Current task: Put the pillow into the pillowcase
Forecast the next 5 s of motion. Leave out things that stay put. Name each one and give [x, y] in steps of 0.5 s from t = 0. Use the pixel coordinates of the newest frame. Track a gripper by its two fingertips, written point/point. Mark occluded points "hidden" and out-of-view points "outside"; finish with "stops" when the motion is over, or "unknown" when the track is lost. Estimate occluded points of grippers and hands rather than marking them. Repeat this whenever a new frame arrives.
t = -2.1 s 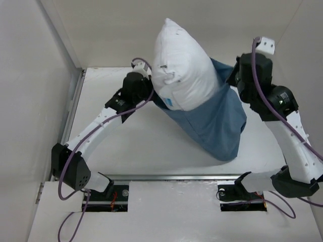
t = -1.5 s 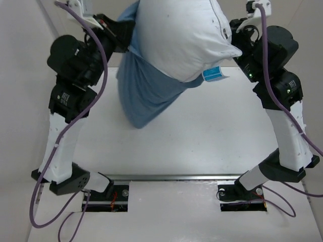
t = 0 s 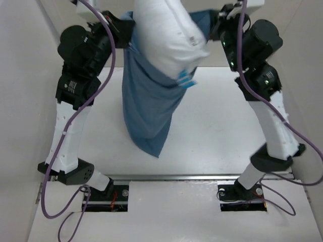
white pillow: [160, 63] [171, 58] [182, 53] [182, 53] [182, 60] [200, 66] [197, 84] [185, 103] [190, 101] [192, 96] [191, 93]
blue pillowcase: [155, 81] [167, 76] [179, 70] [184, 70] [190, 76] [209, 81] [210, 91] [198, 100] [198, 97] [199, 92] [198, 89]
robot's left gripper: [133, 20]/[134, 20] [114, 4]/[115, 3] [135, 39]/[136, 39] [128, 28]/[128, 28] [158, 56]/[158, 56] [172, 35]/[173, 36] [127, 83]/[143, 74] [125, 121]/[134, 115] [144, 119]/[144, 119] [152, 136]/[162, 135] [149, 135]/[165, 135]
robot's right gripper: [214, 8]/[214, 8] [190, 37]/[190, 37] [229, 12]/[229, 12] [185, 27]/[185, 27] [253, 4]/[253, 4] outside [159, 57]/[159, 57] [148, 111]/[161, 102] [186, 113]/[202, 115] [194, 99]/[211, 101] [177, 138]/[190, 134]

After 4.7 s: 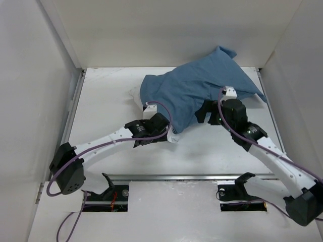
white pillow: [191, 93] [191, 93] [192, 92] [198, 98] [202, 102] stops
blue pillowcase: [198, 89] [198, 89] [199, 90] [204, 96] [208, 100] [208, 100] [208, 100] [208, 100] [208, 100] [209, 99] [207, 102]
robot's left gripper: [146, 137]/[162, 136] [154, 131]/[165, 130] [161, 124]/[162, 124] [168, 126]/[171, 126] [145, 134]/[160, 132] [147, 138]/[148, 138] [156, 131]/[157, 131] [159, 134]/[159, 134] [161, 133]/[161, 133] [166, 135]/[166, 135] [130, 136]/[138, 130]
robot's right gripper: [195, 113]/[210, 113] [173, 135]/[184, 132] [173, 129]/[173, 129] [170, 146]/[171, 145] [173, 147]/[183, 138] [167, 144]/[171, 140] [167, 135]/[171, 133] [162, 140]/[166, 137] [166, 140]/[166, 140] [160, 145]/[160, 145] [157, 163]/[157, 163]

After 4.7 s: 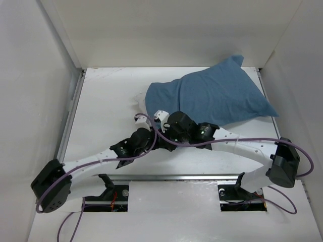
white pillow: [203, 101] [202, 103] [201, 105] [200, 105] [188, 104] [182, 105] [182, 105] [182, 103] [181, 98] [171, 96] [173, 97]
blue pillowcase: [209, 99] [205, 104] [201, 108] [201, 109] [190, 106] [184, 103] [184, 103] [184, 102] [183, 99] [172, 97] [174, 98]
robot's left gripper: [158, 139]/[161, 138] [121, 138]/[129, 129] [123, 125]/[136, 115] [146, 108]/[148, 107] [158, 128]/[160, 128] [132, 139]/[149, 132] [141, 145]/[156, 141] [156, 137]/[157, 137] [153, 136]/[154, 136] [137, 147]/[137, 147] [118, 151]/[126, 148]
robot's right gripper: [158, 148]/[158, 148] [154, 169]/[154, 168] [155, 159]/[166, 142] [191, 113]/[208, 117] [201, 98]/[218, 102] [174, 133]/[188, 123] [162, 165]/[176, 154] [167, 144]/[177, 144] [170, 132]/[170, 132] [158, 127]/[158, 127] [149, 123]/[164, 131]

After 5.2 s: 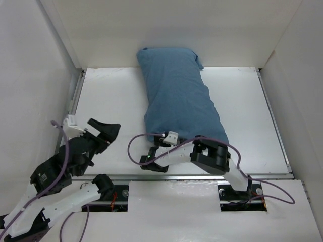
robot's left gripper: [108, 135]/[120, 125] [97, 123]/[110, 109] [103, 120]/[117, 107] [108, 117]/[125, 105] [110, 116]/[126, 105] [117, 125]/[133, 116] [131, 157]/[144, 150] [146, 156]/[149, 154] [161, 145]/[162, 144] [160, 113]/[161, 112] [169, 103]/[171, 98]
robot's right gripper: [165, 132]/[182, 137] [153, 148]/[172, 149] [144, 153]/[164, 153] [150, 154]/[167, 148] [148, 135]/[169, 136] [149, 150]/[162, 135] [156, 148]/[167, 134] [163, 136]/[163, 136] [154, 126]/[154, 126] [157, 125]/[157, 125] [171, 112]/[171, 112]

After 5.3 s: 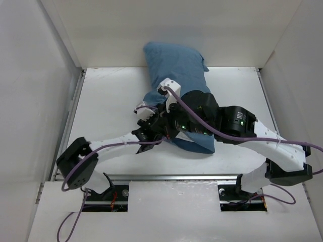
blue pillowcase: [180, 98] [179, 98] [178, 99] [177, 99] [177, 99] [177, 98] [178, 96] [178, 96] [175, 99] stops
robot's left gripper: [156, 120]/[170, 109] [142, 141]/[156, 134] [128, 155]/[140, 145] [129, 148]/[138, 139] [126, 145]/[138, 134] [126, 142]/[137, 130] [139, 140]/[149, 131] [143, 127]/[143, 127] [132, 128]/[132, 128] [142, 144]/[142, 143] [149, 142]/[150, 141]
robot's right gripper: [151, 126]/[151, 126] [156, 119]/[158, 118] [161, 153]/[172, 144] [152, 161]/[160, 155] [152, 140]/[167, 138] [164, 130]/[165, 130] [166, 124]/[166, 124] [165, 125]/[166, 125] [146, 128]/[161, 127] [149, 135]/[163, 127] [150, 146]/[159, 137]

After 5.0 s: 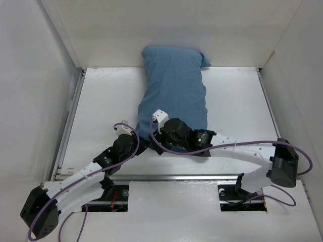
white pillow: [175, 95] [175, 95] [176, 96] [179, 97] [184, 103] [185, 105] stops
blue pillowcase: [174, 100] [174, 101] [176, 102] [178, 105] [182, 110] [182, 111] [181, 112] [181, 112] [181, 112] [181, 110] [181, 108]
robot's left gripper: [149, 142]/[150, 141] [149, 138]/[149, 138] [153, 136]/[154, 136] [151, 132]/[151, 131] [143, 146]/[144, 145] [140, 157]/[156, 151] [147, 158]/[161, 149] [147, 153]/[157, 145] [150, 141]/[164, 132] [155, 125]/[168, 118] [147, 94]/[158, 87]
robot's right gripper: [151, 146]/[160, 137] [153, 135]/[153, 135] [146, 150]/[146, 150] [153, 163]/[153, 163] [160, 176]/[164, 169] [147, 153]/[156, 137] [160, 118]/[178, 113] [188, 90]/[204, 92] [187, 70]/[202, 72] [186, 72]/[200, 73] [198, 96]/[212, 98]

